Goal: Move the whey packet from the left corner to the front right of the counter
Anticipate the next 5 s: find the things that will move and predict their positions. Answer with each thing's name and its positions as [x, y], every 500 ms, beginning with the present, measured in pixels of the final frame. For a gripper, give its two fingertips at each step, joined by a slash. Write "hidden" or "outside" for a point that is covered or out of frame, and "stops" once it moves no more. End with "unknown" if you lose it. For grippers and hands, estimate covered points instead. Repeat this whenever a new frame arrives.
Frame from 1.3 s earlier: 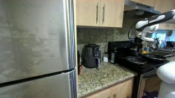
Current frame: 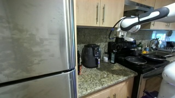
black whey packet: [76, 63] [76, 63] [76, 63] [76, 63] [76, 63] [76, 63] [76, 63] [76, 63] [77, 63] [82, 63] [90, 62]
gripper: [118, 53]/[114, 54] [101, 55]/[96, 55] [98, 54]/[92, 53] [87, 50]/[81, 46] [84, 50]/[78, 47] [80, 49]/[74, 46] [78, 51]/[72, 49] [76, 53]/[73, 52] [76, 53]/[76, 53] [84, 51]/[84, 51] [90, 51]/[89, 51]

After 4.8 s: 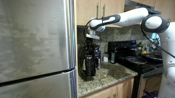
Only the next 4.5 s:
black whey packet: [87, 64] [95, 60] [102, 57] [110, 53] [120, 49] [115, 60] [115, 61] [118, 61] [122, 62] [120, 62]
gripper: [87, 51]/[87, 51] [94, 50]/[94, 50] [102, 45]/[102, 45] [111, 40]/[110, 40] [121, 35]/[121, 35] [117, 52]/[117, 52] [117, 51]/[117, 51] [120, 51]/[120, 51] [126, 51]/[126, 51] [119, 51]/[119, 51]

